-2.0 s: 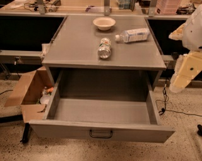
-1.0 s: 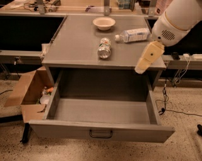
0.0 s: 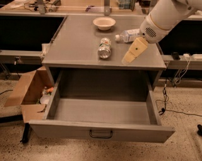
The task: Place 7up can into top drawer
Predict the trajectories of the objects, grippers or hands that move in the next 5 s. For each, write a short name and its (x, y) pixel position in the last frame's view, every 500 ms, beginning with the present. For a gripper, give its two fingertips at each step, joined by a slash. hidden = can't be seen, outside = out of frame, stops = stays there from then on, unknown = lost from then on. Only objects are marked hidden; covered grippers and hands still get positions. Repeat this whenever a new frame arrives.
robot gripper with yellow fingers: (124, 63)/(143, 33) (113, 55)/(138, 32) (101, 49)/(136, 33) (101, 54)/(137, 46) (102, 60)/(138, 58) (104, 59)/(142, 58) (104, 58)/(141, 58) (101, 52)/(138, 54) (98, 48)/(136, 49) (94, 46)/(132, 48) (90, 47)/(127, 51)

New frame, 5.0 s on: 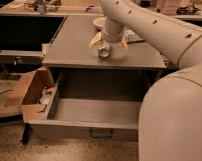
silver and green 7up can: (104, 47) (104, 47) (105, 47) (105, 46) (106, 44) (106, 46) (103, 49) (102, 61) (103, 72) (105, 81) (108, 88)
robot gripper with yellow fingers: (90, 47)/(127, 51) (91, 52)/(120, 55) (95, 52)/(115, 54) (98, 51)/(114, 51) (98, 50)/(116, 49) (100, 52)/(117, 51) (100, 58)/(115, 53) (101, 72)/(113, 64) (103, 83)/(114, 74) (106, 92)/(115, 83) (109, 99)/(118, 90)

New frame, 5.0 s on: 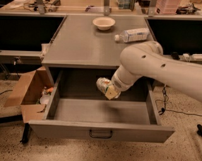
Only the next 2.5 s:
silver and green 7up can: (108, 88) (112, 94) (115, 97) (116, 96) (117, 95) (117, 95)
robot gripper with yellow fingers: (109, 99)/(118, 90) (113, 105)/(121, 96) (116, 107)/(123, 98) (114, 105)/(125, 94) (112, 104)/(126, 90) (111, 103)/(127, 87)

